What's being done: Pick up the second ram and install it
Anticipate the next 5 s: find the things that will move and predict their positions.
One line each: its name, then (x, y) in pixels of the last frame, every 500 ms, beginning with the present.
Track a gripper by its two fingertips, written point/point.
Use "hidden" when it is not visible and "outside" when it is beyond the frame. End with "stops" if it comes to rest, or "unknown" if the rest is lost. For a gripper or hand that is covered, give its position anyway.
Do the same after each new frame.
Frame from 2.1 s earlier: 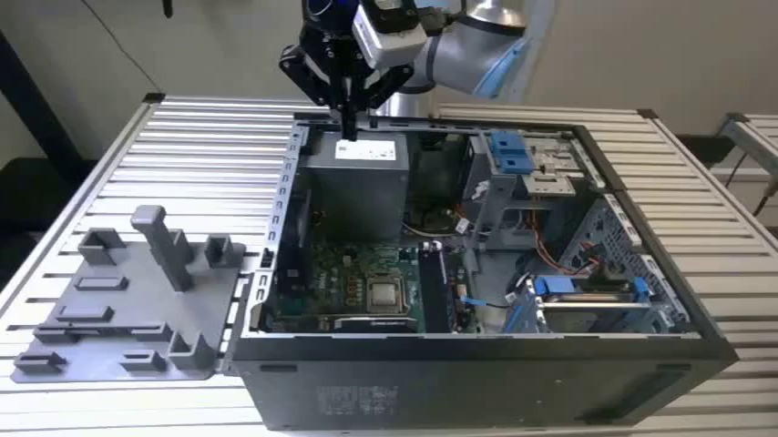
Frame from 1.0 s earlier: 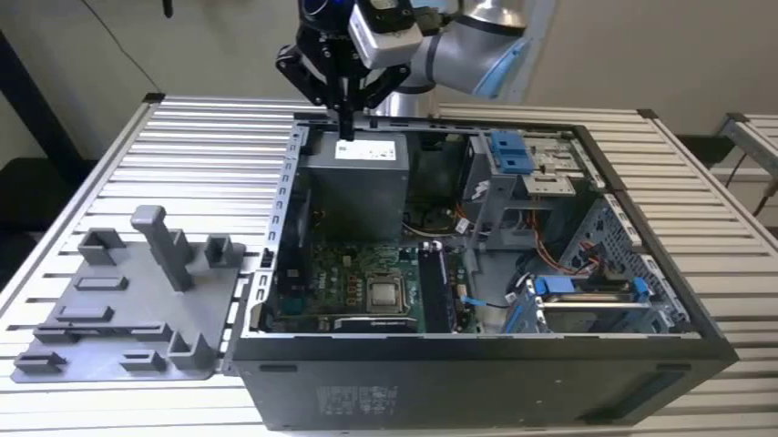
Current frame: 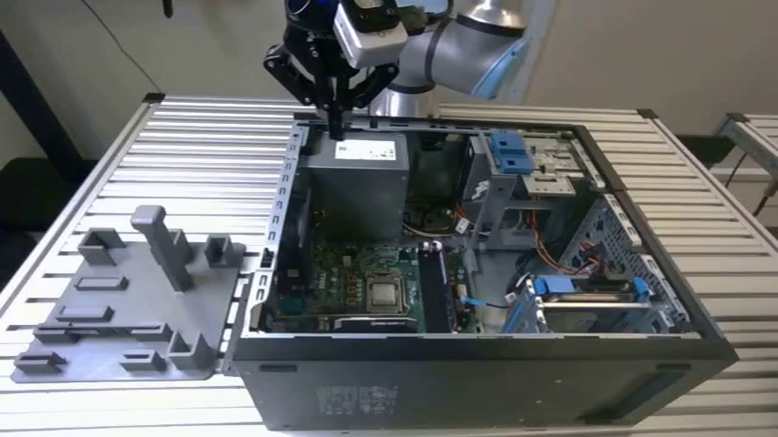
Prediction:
gripper: (335, 135)/(335, 135) (329, 135)/(329, 135) (323, 135)/(323, 135) (317, 135)/(317, 135) (312, 135)/(312, 135) (308, 135)/(307, 135) (304, 135)/(303, 135) (301, 135)/(300, 135) (298, 135)/(297, 135) stops

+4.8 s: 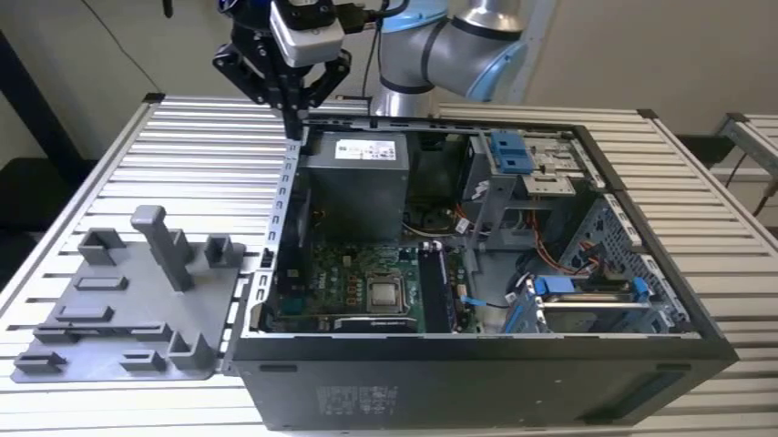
gripper: (293, 135)/(293, 135) (290, 135)/(289, 135) (287, 135)/(286, 135) (283, 135)/(283, 135) (276, 135)/(275, 135) (267, 135)/(266, 135) (256, 135)/(255, 135) (245, 135)/(244, 135) (236, 135)/(236, 135) (229, 135)/(228, 135) (221, 135)/(220, 135)

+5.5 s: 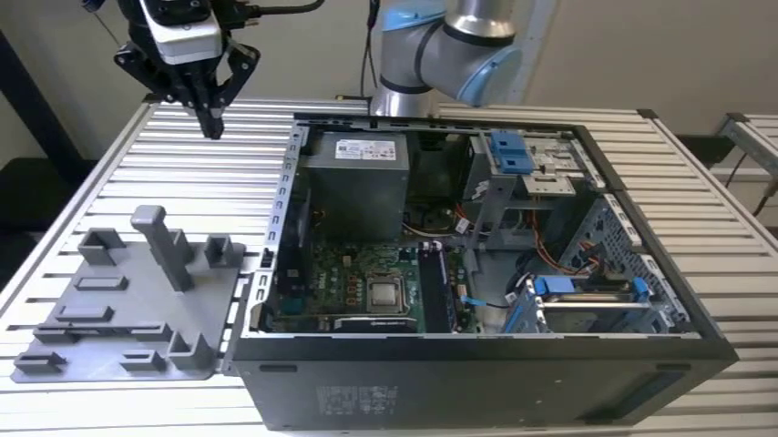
gripper: (213, 135)/(212, 135) (205, 135)/(204, 135) (196, 135)/(196, 135) (188, 135)/(188, 135) (180, 135)/(179, 135) (172, 135)/(171, 135) (165, 135)/(164, 135) (158, 135)/(157, 135) (150, 135)/(149, 135) (142, 135)/(141, 135) (133, 135)/(133, 135)

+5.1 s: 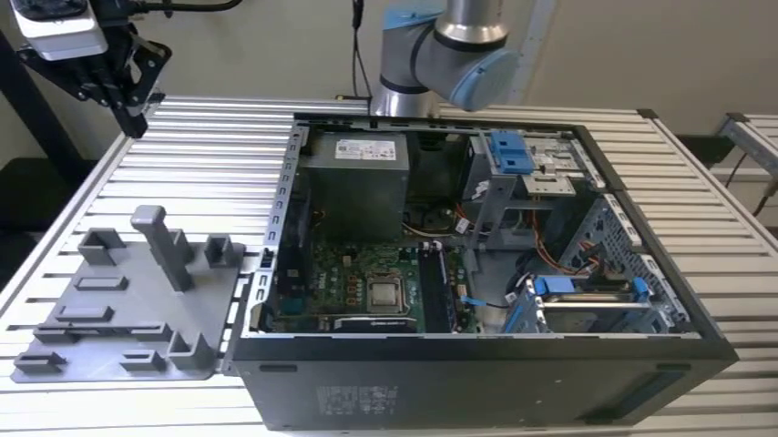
gripper: (131, 135)/(131, 135) (120, 135)/(120, 135) (110, 135)/(109, 135) (100, 136)/(99, 135) (92, 136)/(91, 136) (91, 136)/(91, 136) (91, 136)/(91, 136) (90, 138)/(89, 138) (87, 142)/(86, 142) (84, 147)/(83, 147) (80, 153)/(79, 153)

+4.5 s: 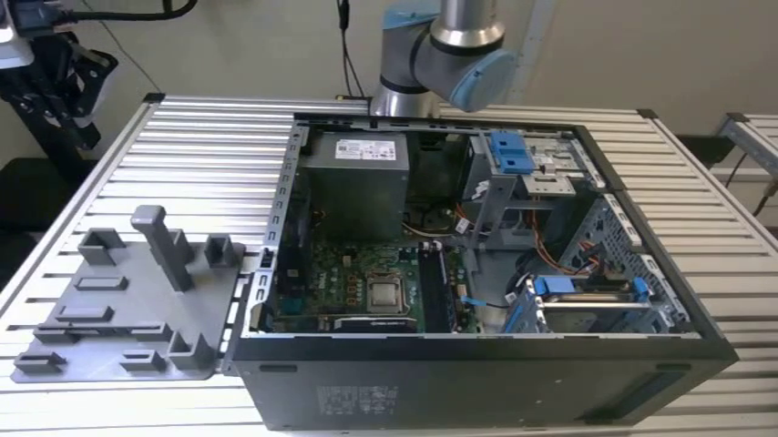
gripper: (84, 147)/(83, 147) (80, 153)/(79, 153) (76, 159)/(75, 159) (72, 166)/(71, 166) (67, 172)/(67, 172) (63, 179)/(63, 179) (59, 186)/(58, 186) (56, 190)/(55, 190) (53, 194)/(52, 194) (46, 206)/(45, 206) (38, 220)/(37, 220)

